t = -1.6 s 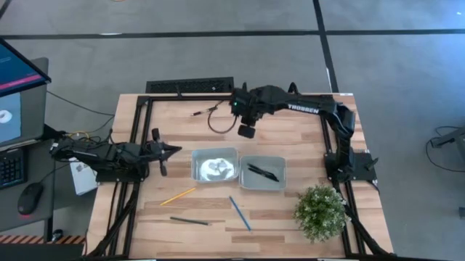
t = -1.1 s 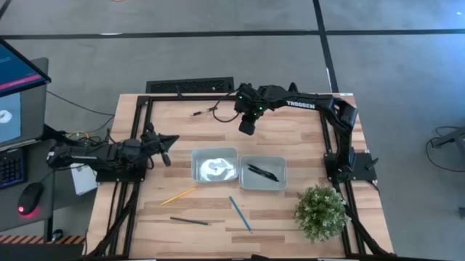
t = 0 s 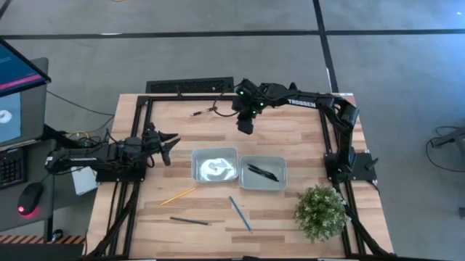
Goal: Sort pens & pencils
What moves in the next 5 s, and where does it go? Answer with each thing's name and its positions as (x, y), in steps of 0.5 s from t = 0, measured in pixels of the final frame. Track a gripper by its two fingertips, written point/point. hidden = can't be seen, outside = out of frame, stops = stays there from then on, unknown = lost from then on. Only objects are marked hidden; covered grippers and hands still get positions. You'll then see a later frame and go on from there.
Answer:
robot's left gripper: (179, 135)/(181, 139) (180, 137)/(181, 141) (180, 137)/(181, 141) (177, 132)/(179, 136) (175, 124)/(178, 127) (177, 120)/(180, 123) (174, 116)/(177, 119) (177, 116)/(180, 119) (184, 112)/(186, 115) (186, 105)/(189, 108) (192, 99)/(195, 102)
robot's right gripper: (237, 124)/(237, 119) (245, 134)/(245, 124) (248, 133)/(249, 123) (250, 128)/(252, 117) (247, 127)/(248, 116) stops

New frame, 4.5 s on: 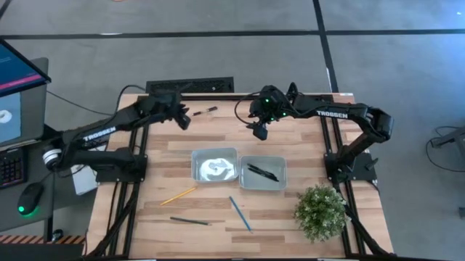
robot's left gripper: (186, 105)/(189, 108) (192, 99)/(195, 102) (194, 102)/(197, 106) (197, 104)/(200, 109) (192, 101)/(195, 106) (193, 103)/(196, 107) (196, 107)/(198, 111) (196, 109)/(199, 113) (196, 113)/(199, 117) stops

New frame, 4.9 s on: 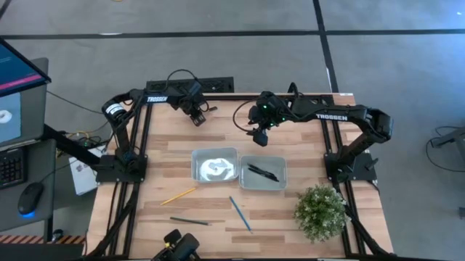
clear pen with black cap: (204, 111) (204, 110) (203, 109) (203, 109) (204, 112) (214, 115) (223, 125) (226, 140) (228, 145) (229, 148) (230, 149)
robot's left gripper: (197, 113)/(200, 117) (198, 115)/(199, 116) (198, 115)/(199, 116) (198, 115)/(199, 116) (199, 116)/(199, 117) (208, 119)/(208, 120) (215, 127)/(215, 128) (219, 142)/(219, 143) (222, 147)/(221, 148) (223, 151)/(222, 152) (223, 151)/(222, 152)
robot's right gripper: (247, 134)/(248, 124) (247, 134)/(248, 124) (247, 134)/(248, 124) (247, 134)/(248, 124) (247, 134)/(248, 124) (246, 134)/(248, 123) (237, 127)/(238, 116) (237, 125)/(242, 116) (238, 142)/(240, 132) (235, 151)/(238, 141) (235, 152)/(237, 143)

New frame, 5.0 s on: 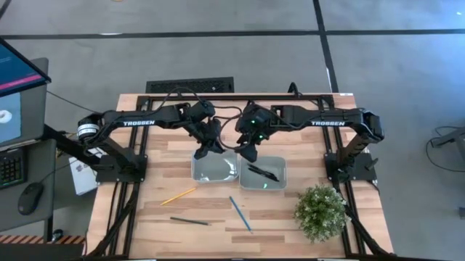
clear pen with black cap: (230, 149) (230, 145) (230, 146) (230, 146) (230, 147) (236, 154) (244, 161) (254, 162) (260, 165) (260, 169) (260, 173)
robot's left gripper: (223, 151)/(222, 152) (225, 147)/(224, 148) (223, 148)/(223, 149) (223, 146)/(223, 148) (224, 146)/(223, 148) (221, 142)/(219, 149) (217, 142)/(215, 149) (217, 140)/(216, 147) stops
robot's right gripper: (235, 152)/(237, 143) (236, 150)/(237, 145) (236, 149)/(236, 145) (236, 149)/(237, 145) (236, 149)/(237, 146) (242, 152)/(243, 149) (252, 162)/(254, 159) (264, 162)/(266, 159) (262, 164)/(264, 161) (265, 174)/(266, 172) (267, 175)/(269, 171)

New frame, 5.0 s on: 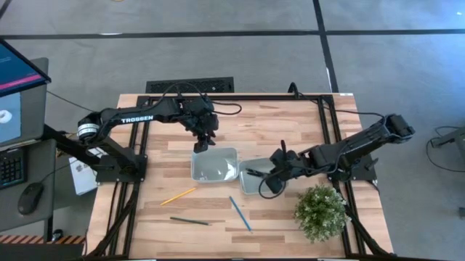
clear pen with black cap: (260, 173) (264, 183) stops
robot's left gripper: (215, 137)/(215, 144) (213, 138)/(212, 145) (203, 135)/(202, 142) (190, 137)/(192, 144) (184, 148)/(185, 154) (177, 159)/(178, 166) (174, 169)/(176, 176) (178, 185)/(180, 192) (175, 192)/(179, 199) stops
robot's right gripper: (267, 175)/(269, 171) (263, 170)/(266, 167) (258, 163)/(259, 159) (251, 145)/(253, 141) (251, 140)/(253, 136) (251, 139)/(252, 135) (253, 130)/(255, 126) (254, 125)/(256, 122) (253, 127)/(255, 124) stops

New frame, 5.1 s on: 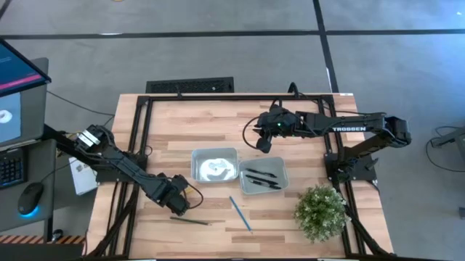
yellow pencil: (178, 196) (178, 196) (178, 196) (178, 196) (178, 196) (177, 196) (177, 196) (176, 195) (175, 191) (185, 180) (198, 167)
robot's left gripper: (174, 194)/(179, 200) (175, 193)/(179, 199) (175, 193)/(179, 199) (174, 195)/(179, 201) (174, 195)/(178, 201) (176, 197)/(177, 200) (177, 197)/(177, 198) (179, 195)/(179, 195) (183, 187)/(183, 188) (198, 165)/(198, 165) (208, 153)/(208, 153)

